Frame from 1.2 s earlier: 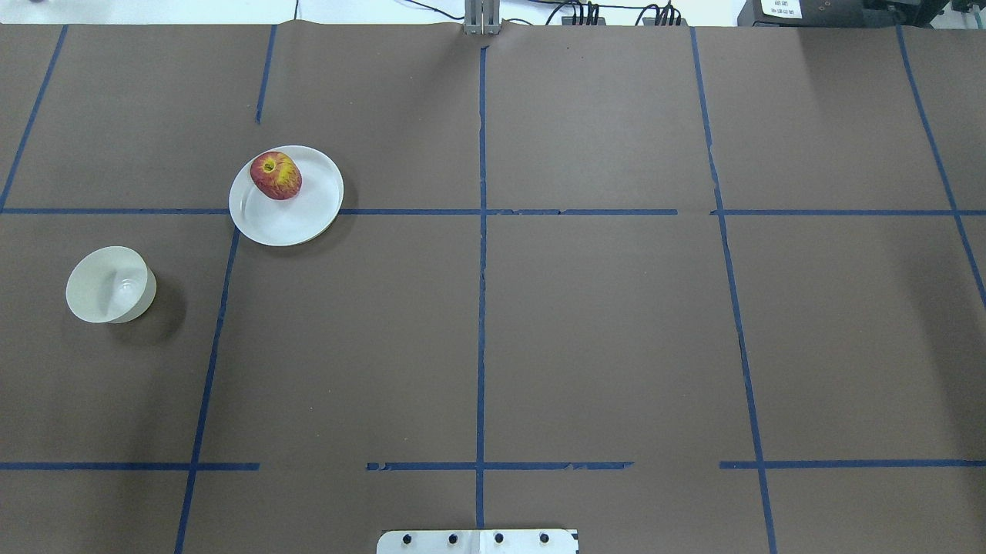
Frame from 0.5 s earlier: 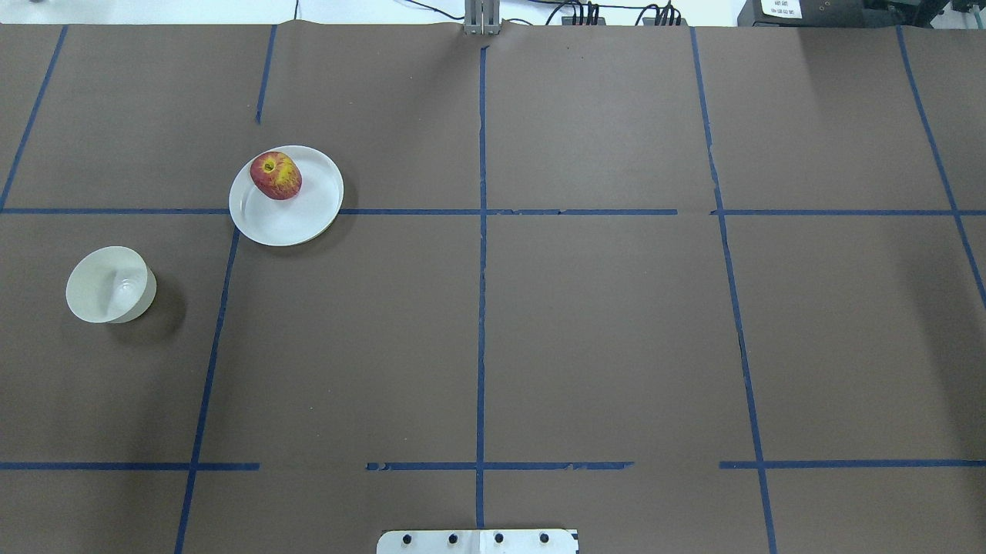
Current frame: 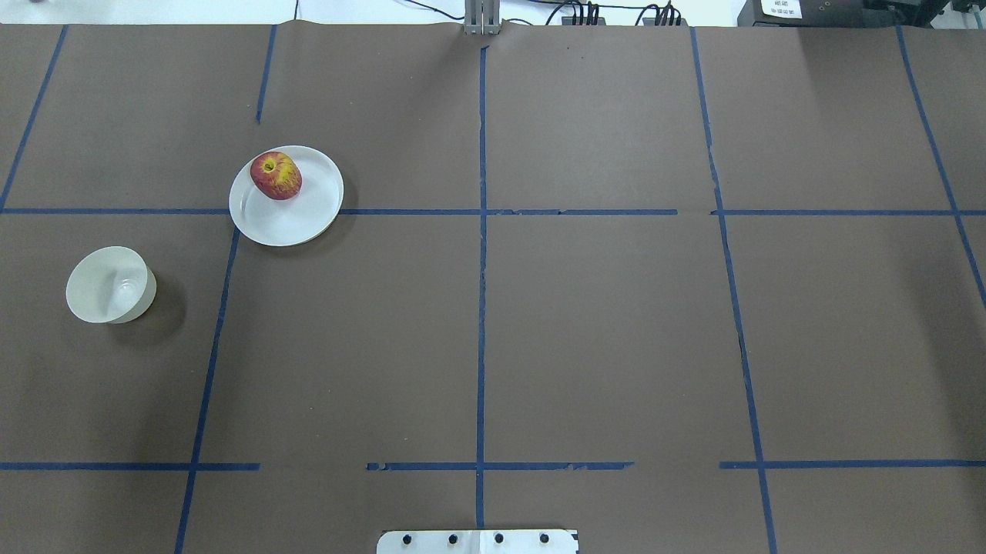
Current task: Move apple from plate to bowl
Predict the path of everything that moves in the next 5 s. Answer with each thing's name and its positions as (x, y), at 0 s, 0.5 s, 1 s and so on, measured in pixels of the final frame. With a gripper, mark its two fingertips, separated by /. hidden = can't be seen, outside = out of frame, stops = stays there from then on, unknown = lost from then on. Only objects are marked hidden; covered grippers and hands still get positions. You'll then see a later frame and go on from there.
red-yellow apple: (276, 175) (276, 175) (276, 175) (276, 175) (276, 175) (276, 175) (255, 167) (217, 152) (135, 185) (62, 245) (73, 261)
robot's left gripper: outside outside/(19, 146) (143, 136)/(200, 140) (218, 148)/(274, 146) (242, 169)/(295, 166) (252, 184)/(303, 180) (258, 184)/(297, 181) (213, 161)/(253, 157) (109, 194)/(153, 198) (33, 255)/(80, 260) (54, 270)/(98, 270)

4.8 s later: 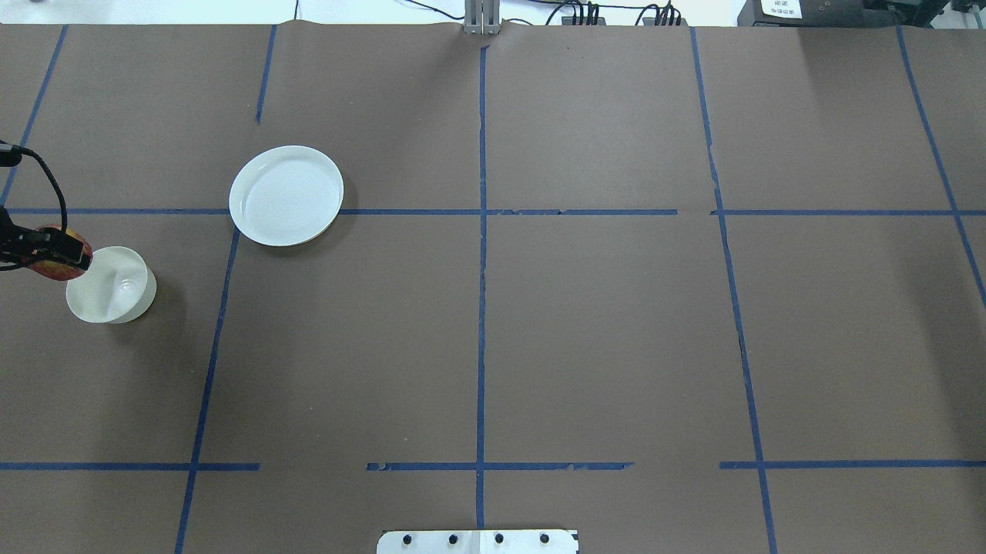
red-yellow apple: (60, 254) (88, 269) (101, 272) (111, 277) (117, 285) stops
robot's left gripper: (40, 263)/(85, 264) (69, 278)/(113, 277) (87, 281)/(130, 279) (87, 282)/(131, 279) (77, 281)/(134, 278) (65, 276)/(122, 277) outside outside outside outside outside

